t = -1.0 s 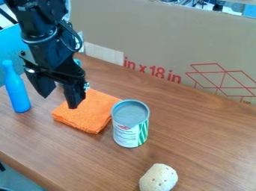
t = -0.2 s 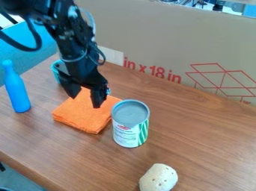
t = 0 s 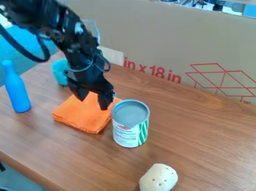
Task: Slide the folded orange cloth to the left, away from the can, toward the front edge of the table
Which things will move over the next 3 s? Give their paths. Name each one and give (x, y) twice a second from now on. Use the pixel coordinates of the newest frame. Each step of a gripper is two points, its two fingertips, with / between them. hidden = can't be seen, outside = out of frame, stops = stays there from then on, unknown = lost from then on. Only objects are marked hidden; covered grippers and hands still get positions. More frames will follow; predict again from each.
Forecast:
folded orange cloth: (88, 109) (86, 110) (75, 116) (55, 135) (44, 141) (49, 137) (49, 137)
black robot gripper: (82, 101)/(104, 110) (85, 107)/(107, 115) (76, 114)/(98, 123) (54, 134)/(77, 144) (44, 134)/(68, 143) (49, 116)/(73, 124) (42, 104)/(66, 112)

